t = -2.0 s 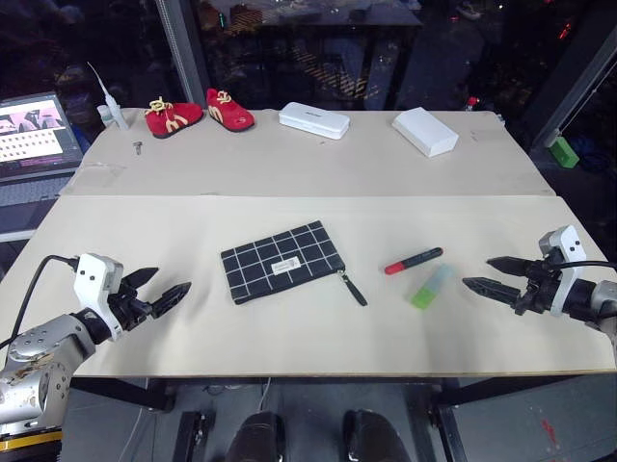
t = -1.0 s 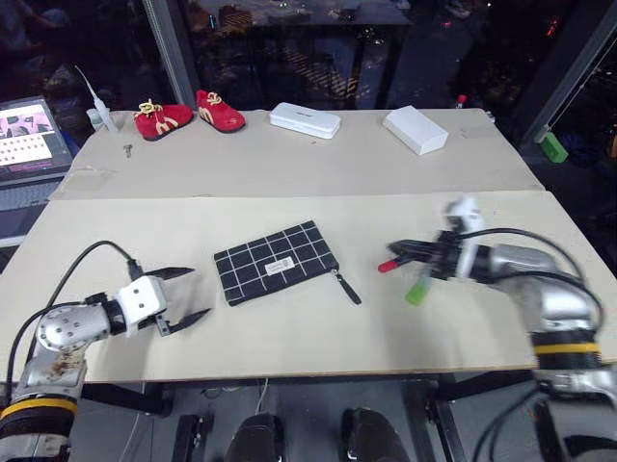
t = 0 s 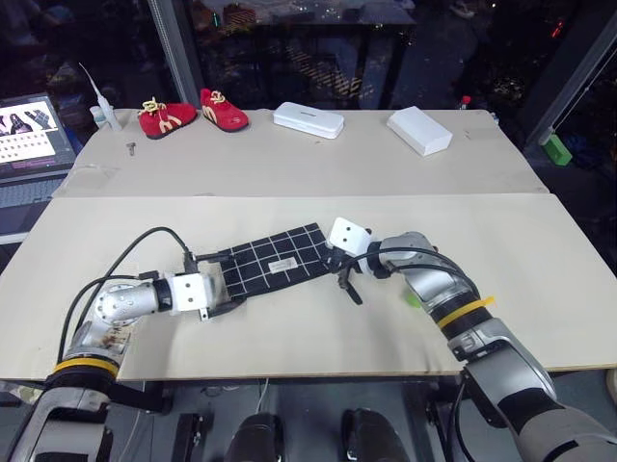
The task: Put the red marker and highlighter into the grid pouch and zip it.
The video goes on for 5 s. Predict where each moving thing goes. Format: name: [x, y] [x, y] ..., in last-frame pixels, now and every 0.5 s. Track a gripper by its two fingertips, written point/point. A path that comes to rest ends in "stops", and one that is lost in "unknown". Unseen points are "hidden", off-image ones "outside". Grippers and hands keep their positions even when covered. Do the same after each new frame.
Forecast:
black grid pouch: [280, 262] [280, 262] [278, 255] [277, 240] [278, 224] [278, 226] [280, 230] [284, 234] [287, 235] [288, 231] [294, 227]
left gripper: [234, 256]/[247, 298] [254, 249]/[263, 291] [261, 270]/[264, 277] [261, 257]/[263, 261] [260, 239]/[261, 243] [262, 246]/[264, 249] [263, 250]/[265, 253] [264, 248]/[266, 252] [267, 247]/[269, 251] [271, 244]/[273, 248] [277, 242]/[279, 245]
right gripper: [321, 257]/[324, 263] [322, 256]/[325, 262] [326, 247]/[325, 255] [346, 238]/[336, 250] [359, 238]/[345, 250] [342, 228]/[328, 238] [325, 236]/[317, 243] [307, 254]/[304, 258] [284, 269]/[281, 272] [262, 269]/[259, 272] [294, 267]/[288, 290]

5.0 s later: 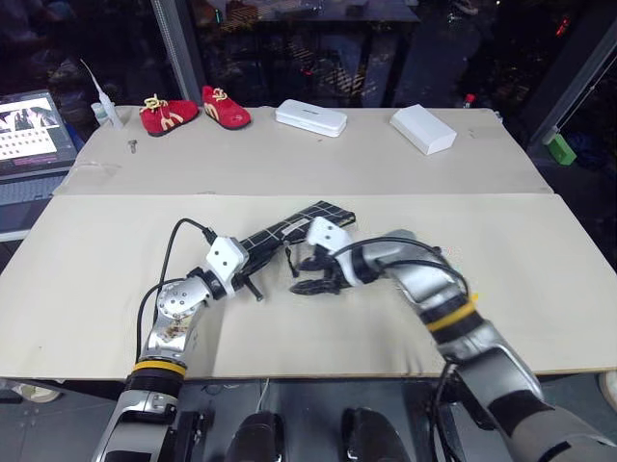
black grid pouch: [294, 227] [293, 228] [291, 227] [291, 227] [290, 226] [289, 226] [286, 226] [289, 228] [307, 236] stops
green highlighter: hidden [428, 285] [428, 285] [428, 285] [428, 285] [433, 284] [447, 282] [396, 183] [352, 243] [358, 239] [362, 237]
left gripper: [277, 242]/[279, 245] [275, 242]/[277, 245] [274, 241]/[276, 245] [274, 241]/[276, 245] [274, 241]/[276, 245] [273, 242]/[275, 246] [271, 244]/[273, 247] [272, 244]/[274, 248] [283, 245]/[285, 249] [286, 246]/[288, 250] [290, 256]/[292, 260]
right gripper: [294, 267]/[288, 290] [395, 240]/[371, 261] [437, 249]/[414, 259] [443, 270]/[420, 269] [439, 284]/[418, 284] [438, 291]/[420, 292] [453, 289]/[437, 288] [407, 183]/[390, 197] [358, 235]/[354, 251] [365, 232]/[362, 248] [368, 229]/[366, 245]

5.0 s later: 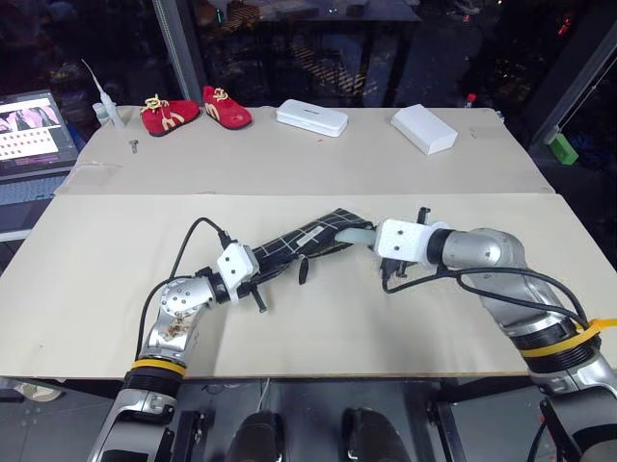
black marker with red cap: hidden hidden hidden [410, 260] [410, 260] [415, 264] [399, 258] [377, 249] [358, 244] hidden hidden
green highlighter: [362, 237] [329, 244] hidden hidden hidden hidden hidden hidden hidden hidden hidden
right gripper: [368, 229]/[366, 245] [334, 235]/[333, 251] [366, 230]/[364, 258] [398, 224]/[395, 265] [402, 236]/[396, 269] [413, 248]/[406, 275] [392, 250]/[388, 266] [369, 243]/[367, 255] [347, 240]/[347, 249] [320, 238]/[320, 247] [292, 237]/[292, 245]

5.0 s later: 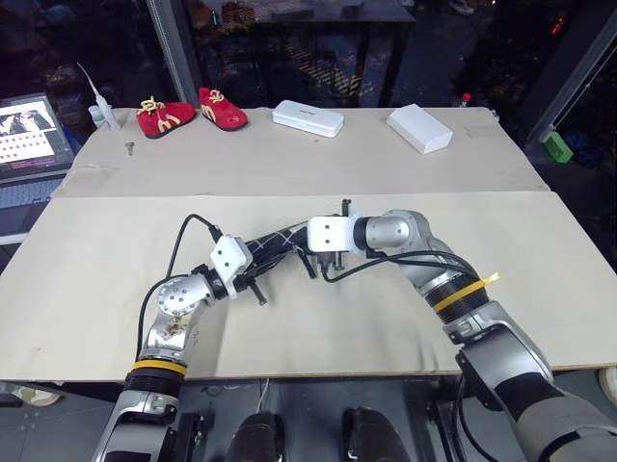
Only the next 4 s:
black grid pouch: [307, 240] [310, 242] [311, 241] [312, 243] [315, 243] [315, 242] [315, 243] [317, 244] [352, 267]
left gripper: [285, 248]/[287, 252] [288, 249]/[290, 253] [289, 249]/[291, 253] [291, 250]/[293, 254] [294, 249]/[296, 253] [294, 250]/[296, 254] [294, 253]/[296, 257] [295, 254]/[297, 258] [327, 266]/[328, 269]
right gripper: [292, 237]/[292, 245] [298, 234]/[298, 253] [346, 235]/[342, 263] [348, 273]/[337, 293] [307, 257]/[298, 271] [329, 249]/[327, 257] [393, 240]/[391, 244] [389, 265]/[375, 279] [454, 273]/[439, 293]

